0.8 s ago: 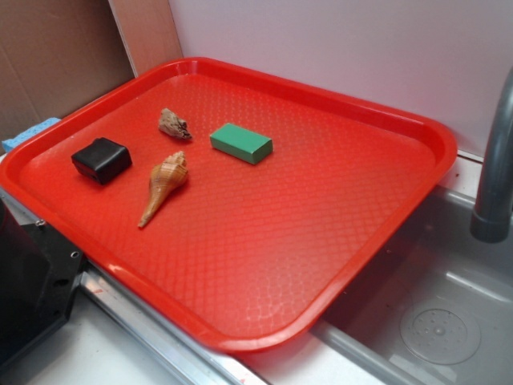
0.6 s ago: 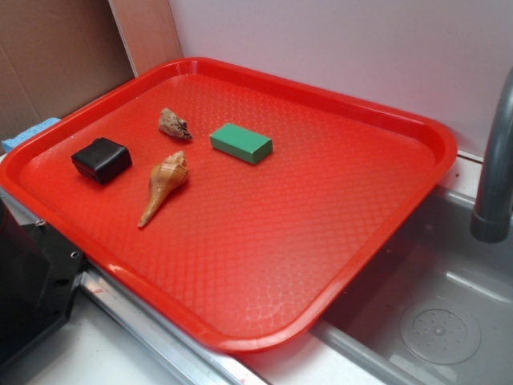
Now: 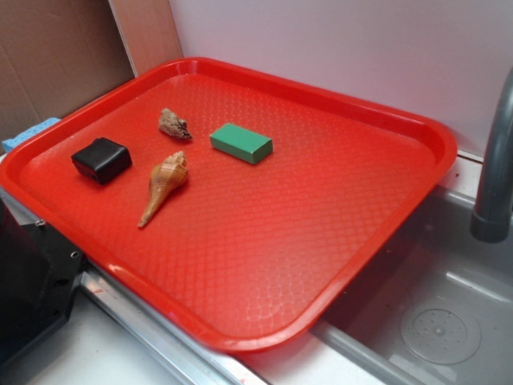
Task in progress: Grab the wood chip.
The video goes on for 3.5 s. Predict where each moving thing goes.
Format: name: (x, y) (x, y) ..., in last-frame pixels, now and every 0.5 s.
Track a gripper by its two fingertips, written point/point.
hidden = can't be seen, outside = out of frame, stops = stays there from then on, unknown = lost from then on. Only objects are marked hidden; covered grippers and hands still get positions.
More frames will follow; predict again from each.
brown wood chip: (174, 124) (174, 124) (174, 124) (174, 124) (174, 124) (177, 125) (172, 92) (150, 42)
robot's right gripper: outside (49, 14)/outside (98, 58)/(156, 31) (133, 99)/(183, 74) (151, 127)/(198, 108) (164, 125)/(191, 113) (162, 99)/(184, 95) (165, 40)/(188, 39)

